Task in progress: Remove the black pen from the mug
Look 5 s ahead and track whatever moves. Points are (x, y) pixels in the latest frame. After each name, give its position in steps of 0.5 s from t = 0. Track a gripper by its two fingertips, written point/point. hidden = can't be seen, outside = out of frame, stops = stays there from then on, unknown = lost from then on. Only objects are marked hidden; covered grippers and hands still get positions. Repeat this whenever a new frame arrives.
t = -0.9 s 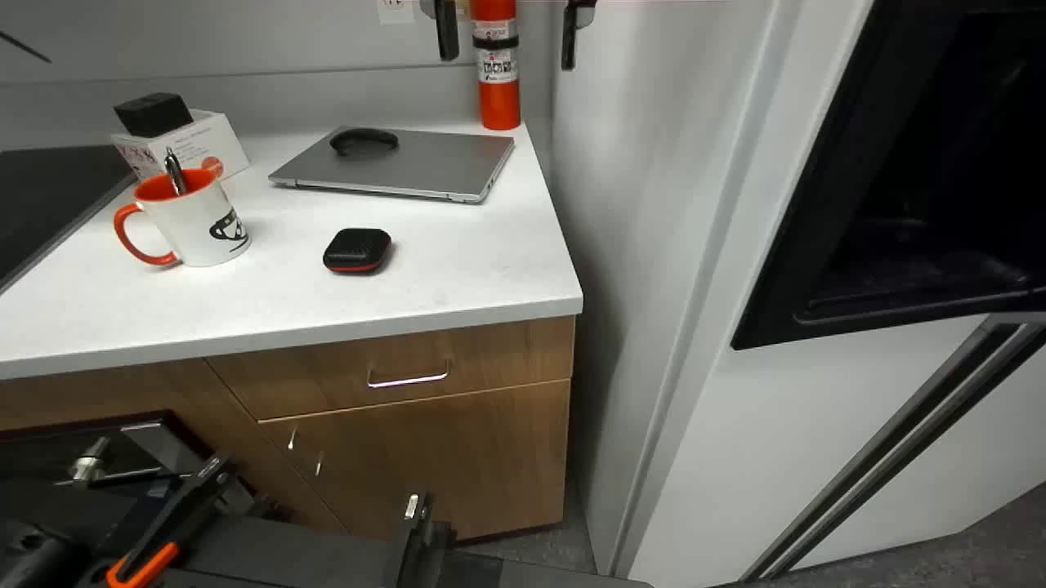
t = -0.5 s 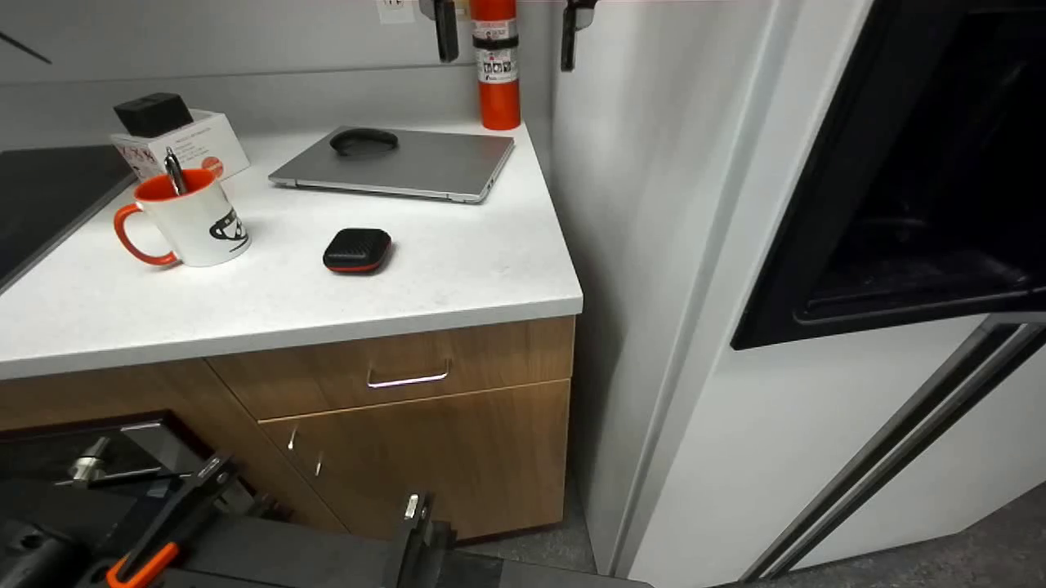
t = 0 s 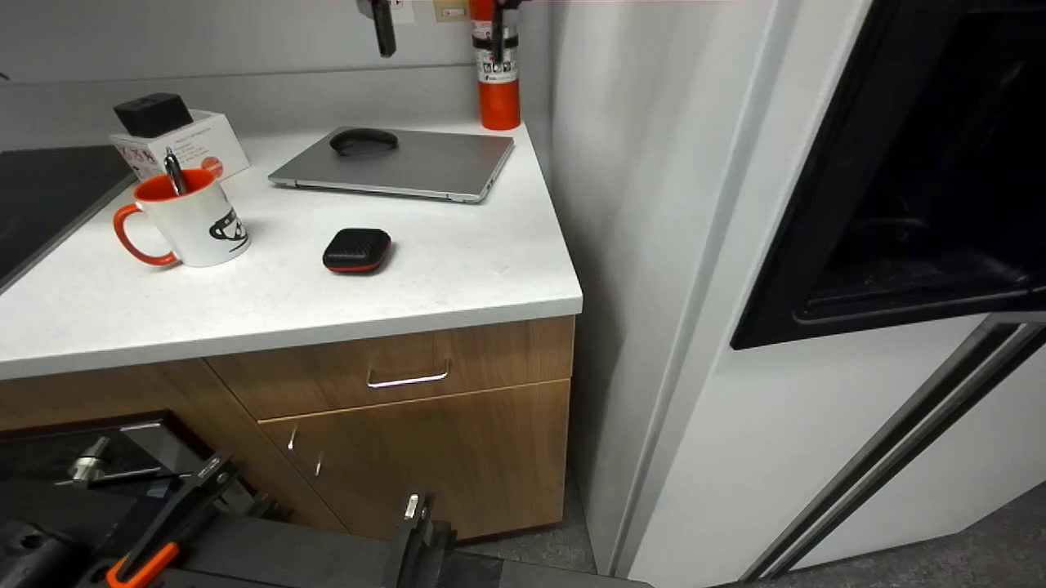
black pen: (190, 201) (190, 201) (190, 201) (190, 201) (190, 201) (190, 201) (190, 201) (188, 198) (182, 182) (177, 142) (172, 102)
black two-finger gripper: (387, 56)/(497, 64) (308, 65)/(417, 75) (228, 75)/(338, 85) (181, 102)/(280, 111) (165, 118)/(257, 125) (156, 138)/(247, 145) (133, 170)/(217, 175) (150, 176)/(194, 179) (166, 159)/(178, 160) (160, 110)/(171, 112) (153, 62)/(164, 64)

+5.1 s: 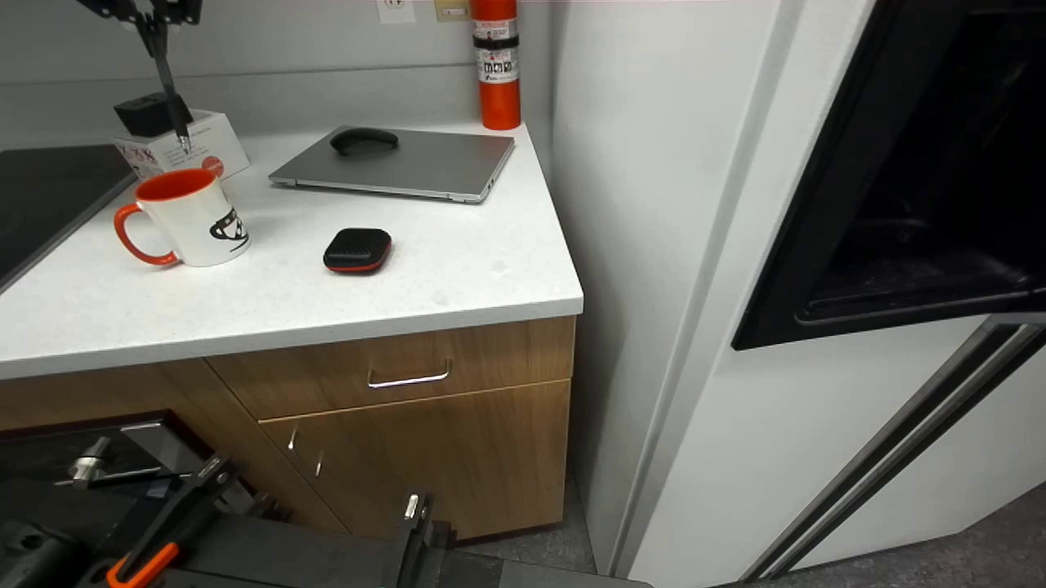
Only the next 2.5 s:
black pen: (172, 96) (210, 157) (246, 211) (262, 222) (279, 234) (288, 240)
black two-finger gripper: (152, 56)/(163, 57) (200, 122)/(212, 124) (244, 181)/(258, 183) (261, 187)/(294, 192) (278, 193)/(329, 201) (288, 196)/(348, 206)

